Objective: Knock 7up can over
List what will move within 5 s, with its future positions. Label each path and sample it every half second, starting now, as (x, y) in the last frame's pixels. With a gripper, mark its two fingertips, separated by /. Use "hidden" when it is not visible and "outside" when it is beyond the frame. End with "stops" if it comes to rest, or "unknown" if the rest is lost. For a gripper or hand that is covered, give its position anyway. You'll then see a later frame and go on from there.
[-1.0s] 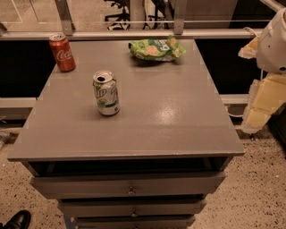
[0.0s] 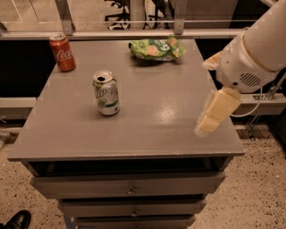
white and green 7up can: (106, 93) (106, 93) (106, 93) (106, 93) (106, 93) (106, 93) (103, 93) (103, 92) (105, 89) (107, 83) (109, 79)
robot gripper: (199, 133)/(204, 65) (155, 125)/(169, 66) (134, 122)/(154, 66) (120, 121)/(143, 67) (110, 122)/(135, 69) (85, 120)/(116, 71) (73, 116)/(109, 71) (76, 103)/(117, 64) (82, 89)/(126, 54) (91, 73)/(137, 42) (104, 71)/(147, 40)

